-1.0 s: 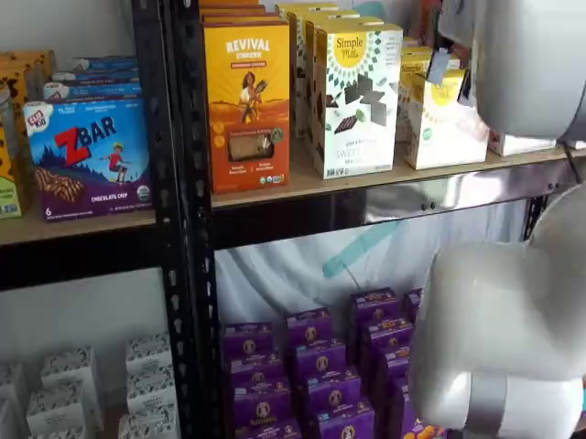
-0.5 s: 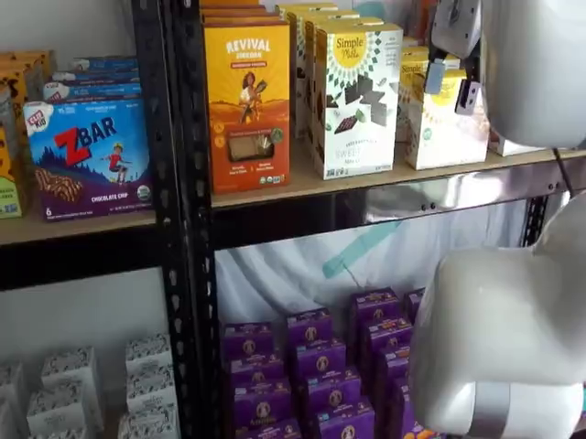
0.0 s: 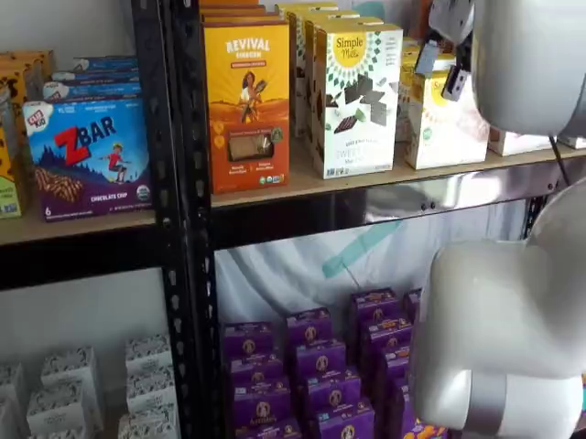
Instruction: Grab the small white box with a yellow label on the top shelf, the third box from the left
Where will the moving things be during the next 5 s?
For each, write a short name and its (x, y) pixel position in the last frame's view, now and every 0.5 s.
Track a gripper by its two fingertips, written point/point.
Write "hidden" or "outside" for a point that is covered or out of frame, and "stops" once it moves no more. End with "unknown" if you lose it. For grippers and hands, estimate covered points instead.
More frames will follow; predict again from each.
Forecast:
robot gripper: (422, 74)/(451, 100) (423, 73)/(450, 101) (424, 72)/(449, 102) (425, 71)/(449, 104) (428, 76)/(452, 107) (430, 78)/(454, 110) (431, 82)/(453, 111) (433, 88)/(449, 112) (435, 92)/(447, 112) (437, 97)/(445, 112) (440, 96)/(447, 111)

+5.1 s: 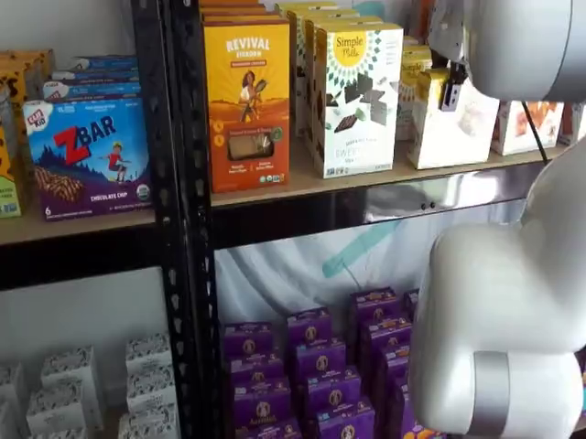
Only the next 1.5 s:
small white box with yellow label: (453, 118) (459, 117) (467, 132) (472, 141)
robot gripper: (440, 96)/(448, 111) (446, 94)/(453, 109) (454, 107)/(462, 123) (460, 115)/(468, 131)

